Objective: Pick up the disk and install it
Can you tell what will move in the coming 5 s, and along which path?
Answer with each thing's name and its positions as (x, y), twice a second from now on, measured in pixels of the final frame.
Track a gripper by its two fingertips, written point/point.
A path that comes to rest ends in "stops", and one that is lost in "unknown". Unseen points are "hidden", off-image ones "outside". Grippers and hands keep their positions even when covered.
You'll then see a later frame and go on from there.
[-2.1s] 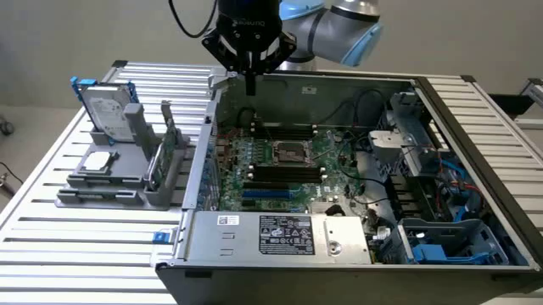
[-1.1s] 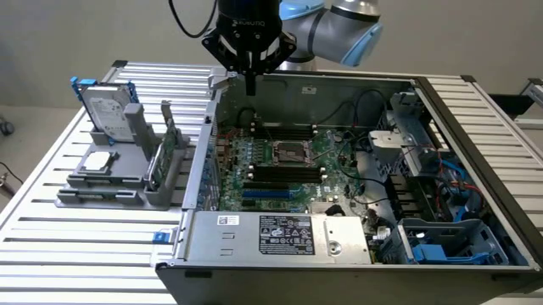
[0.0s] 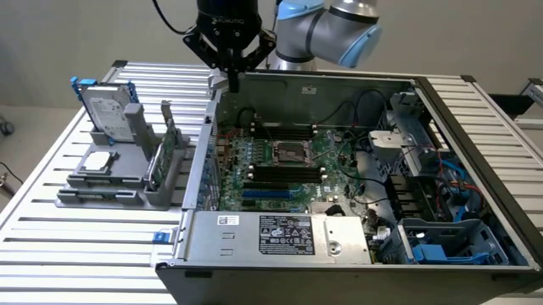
gripper: (239, 93)/(238, 93) (225, 91)/(225, 91) (212, 89)/(212, 89) (201, 88)/(200, 88) (189, 84)/(189, 84) (177, 81)/(177, 81) (165, 78)/(165, 78) (154, 76)/(153, 76) (142, 74)/(142, 74) (132, 73)/(131, 73) (122, 73)/(122, 73)

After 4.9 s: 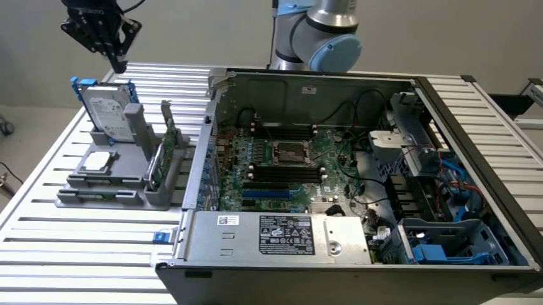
gripper: (124, 73)/(124, 73) (115, 74)/(115, 74) (105, 74)/(105, 74) (96, 72)/(96, 72) stops

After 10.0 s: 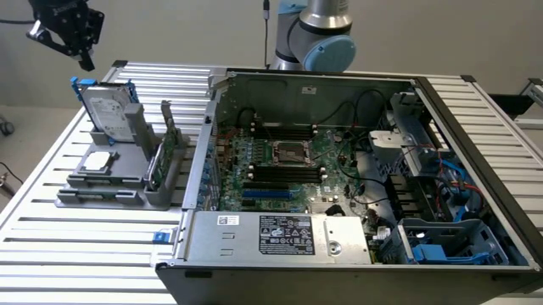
gripper: (91, 71)/(90, 71) (90, 71)/(90, 71) (90, 71)/(90, 72) (90, 72)/(90, 72) (89, 72)/(89, 72) (89, 72)/(89, 72) (91, 71)/(87, 75) (94, 71)/(86, 80) (96, 71)/(85, 84) (97, 75)/(86, 88) (97, 78)/(87, 91)

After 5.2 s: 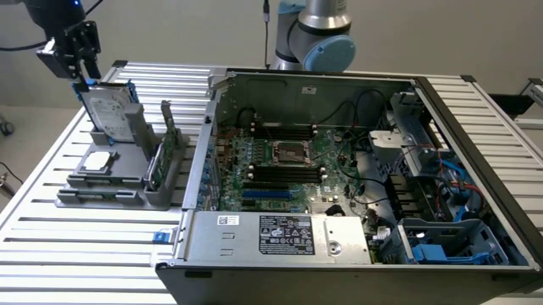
gripper: (97, 80)/(87, 93) (97, 83)/(88, 96) (97, 86)/(88, 99) (97, 88)/(89, 101) (99, 90)/(91, 103) (99, 91)/(91, 104) stops

